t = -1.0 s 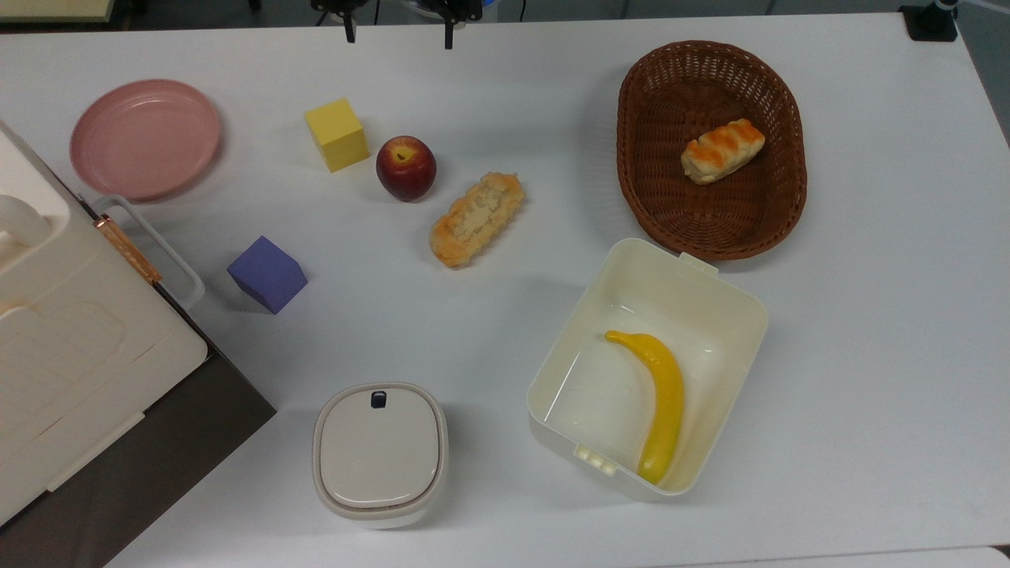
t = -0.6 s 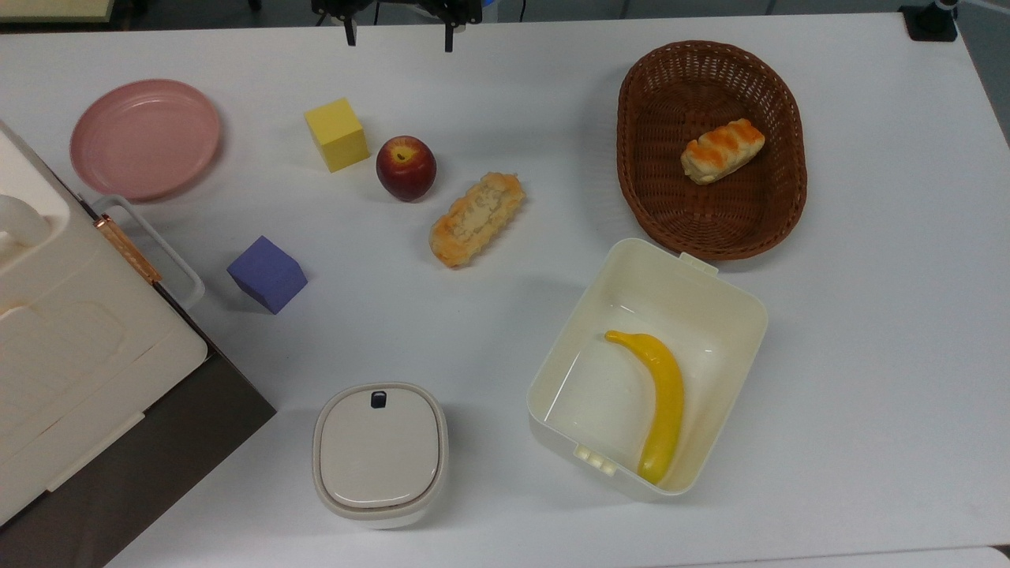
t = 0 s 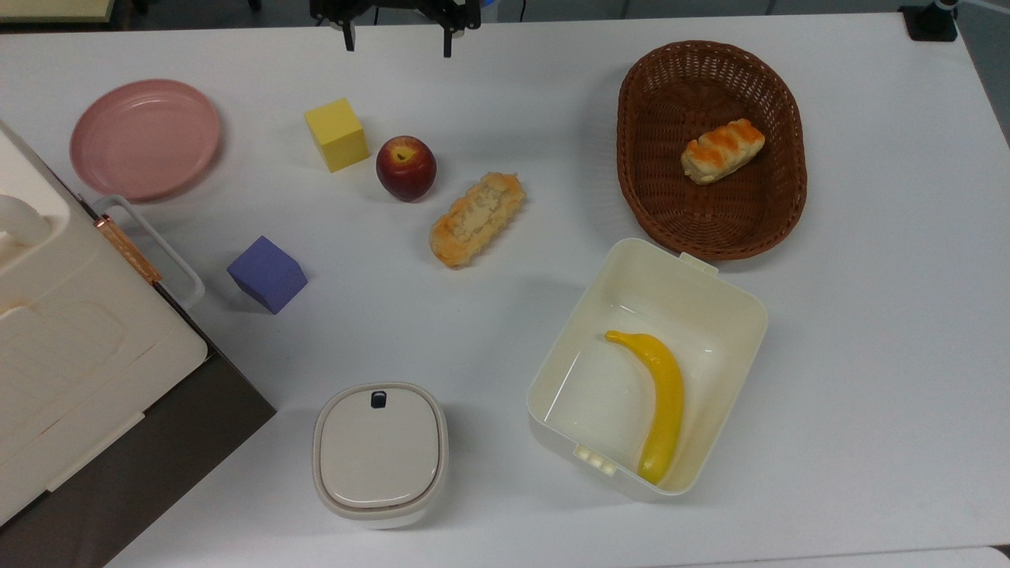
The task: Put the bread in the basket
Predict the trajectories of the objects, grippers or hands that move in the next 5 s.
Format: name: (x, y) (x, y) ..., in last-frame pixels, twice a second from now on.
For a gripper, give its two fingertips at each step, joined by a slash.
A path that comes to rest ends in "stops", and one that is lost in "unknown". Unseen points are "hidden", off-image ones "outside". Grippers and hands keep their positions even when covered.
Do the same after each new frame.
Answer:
long golden bread: (477, 219) (477, 219) (477, 219) (477, 219) (477, 219) (477, 219) (482, 221) (493, 215) (521, 175) (624, 144) (696, 162)
gripper: (357, 45)/(443, 51) (357, 59)/(443, 65) (365, 88)/(448, 92) (368, 104)/(450, 106) (391, 148)/(464, 160) (434, 206)/(496, 232) (452, 229)/(510, 256) (467, 238)/(492, 249) (486, 191)/(508, 198) (580, 157)/(613, 162) (685, 138)/(724, 137)

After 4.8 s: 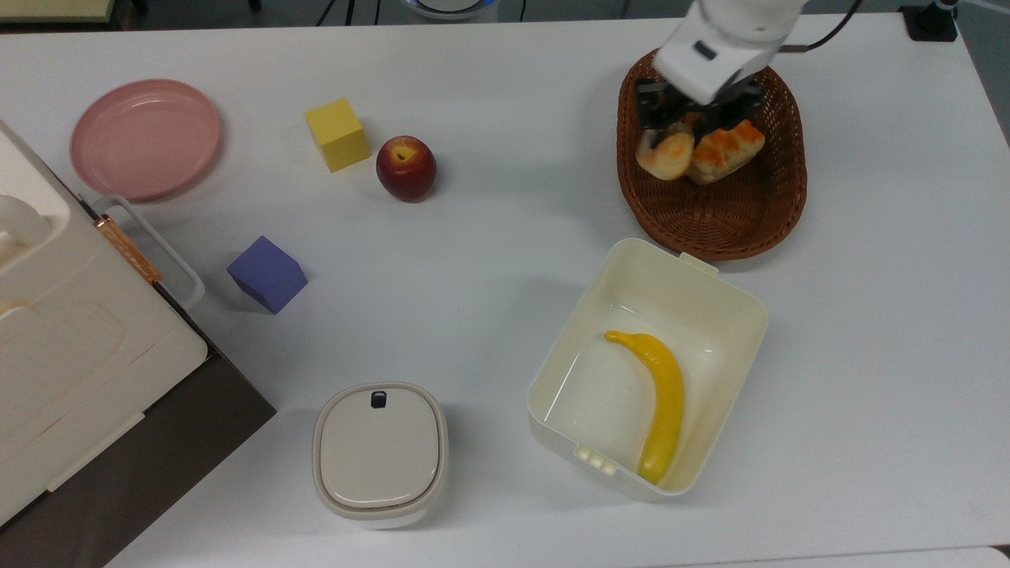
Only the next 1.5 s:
long golden bread: (688, 134) (707, 198) stops
gripper: (647, 144)/(683, 146) (681, 134)/(748, 131) (594, 151)/(672, 151) (386, 94)/(471, 108)

